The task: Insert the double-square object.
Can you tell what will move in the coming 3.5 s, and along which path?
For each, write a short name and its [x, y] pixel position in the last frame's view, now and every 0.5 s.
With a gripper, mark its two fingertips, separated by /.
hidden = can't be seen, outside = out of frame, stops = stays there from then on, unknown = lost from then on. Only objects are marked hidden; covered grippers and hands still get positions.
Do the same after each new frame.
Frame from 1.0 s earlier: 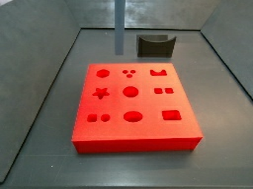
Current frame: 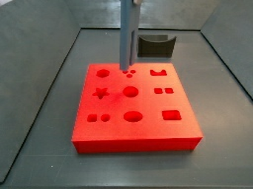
blue double-square peg: [129, 30] [142, 38] [158, 47] [167, 55] [170, 56] [175, 53] [176, 53] [175, 58]
robot gripper: [137, 4]/[125, 1] [151, 20]/[140, 17] [167, 37]/[156, 32] [175, 46]/[168, 40] [175, 47]/[171, 40] [179, 44]/[176, 37] [180, 45]/[178, 38] [179, 49]/[177, 42]

